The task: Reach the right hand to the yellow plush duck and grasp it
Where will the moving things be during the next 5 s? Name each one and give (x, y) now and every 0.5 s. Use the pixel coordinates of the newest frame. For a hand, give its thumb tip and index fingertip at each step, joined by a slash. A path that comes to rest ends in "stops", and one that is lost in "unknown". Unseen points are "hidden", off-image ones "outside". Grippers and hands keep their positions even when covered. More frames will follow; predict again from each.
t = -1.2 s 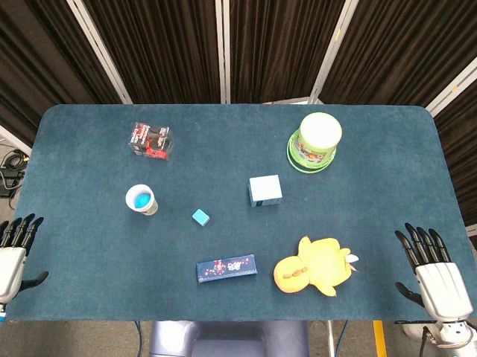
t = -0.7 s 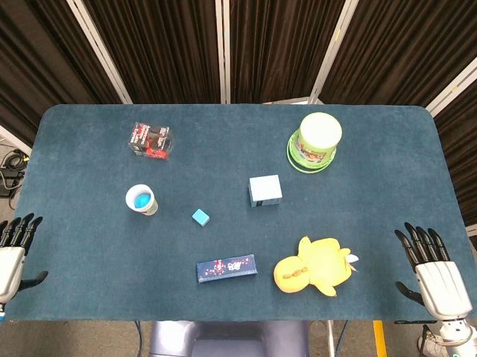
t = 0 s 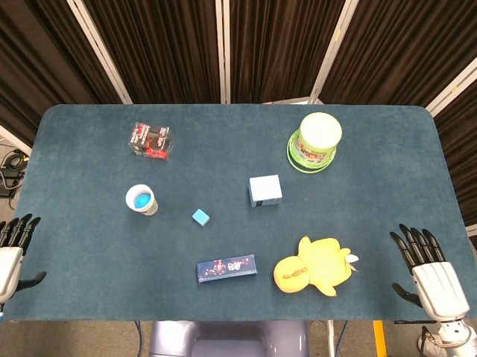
yellow plush duck: (315, 266) (315, 266) (315, 266) (315, 266) (315, 266) (315, 265) (316, 261) (318, 260) (318, 263) (319, 261) (322, 255)
right hand: (393, 284)/(391, 233) (382, 276)/(375, 234) (358, 277)/(333, 242) (332, 284)/(306, 251) (313, 283)/(288, 254) (306, 280)/(282, 250) (315, 273)/(292, 242) (320, 273)/(297, 241) (313, 283)/(289, 252) (314, 278)/(291, 246) (325, 265)/(305, 232)

